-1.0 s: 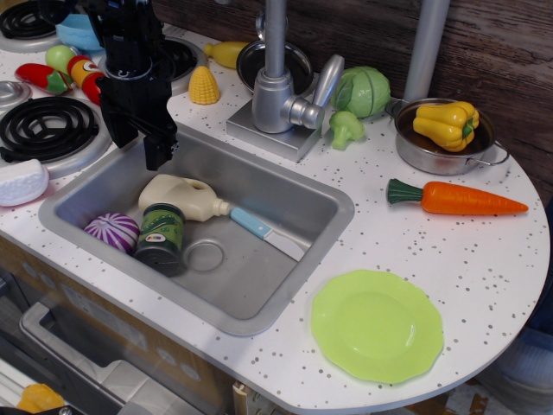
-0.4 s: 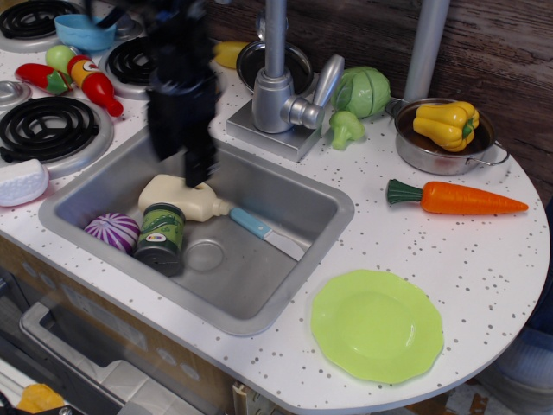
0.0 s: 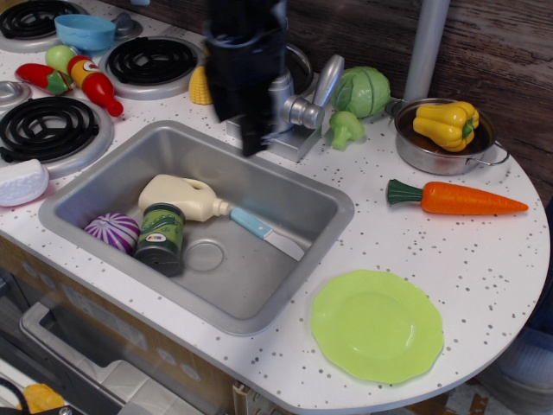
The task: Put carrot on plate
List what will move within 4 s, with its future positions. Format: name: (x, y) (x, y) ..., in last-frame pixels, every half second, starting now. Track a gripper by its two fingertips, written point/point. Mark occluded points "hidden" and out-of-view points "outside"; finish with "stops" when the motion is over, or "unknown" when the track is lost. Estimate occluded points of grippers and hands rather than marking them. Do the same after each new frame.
orange toy carrot: (456, 198) (456, 198) (456, 198) (456, 198) (455, 192) (440, 194) (426, 195) (408, 201) (389, 265)
black robot gripper: (222, 119)/(249, 156) (322, 130)/(347, 166) (384, 144)/(403, 183) (404, 169)/(424, 212) (410, 177)/(426, 218) (397, 187)/(414, 221) (384, 196)/(403, 225) (364, 204)/(393, 233) (346, 269)/(387, 306)

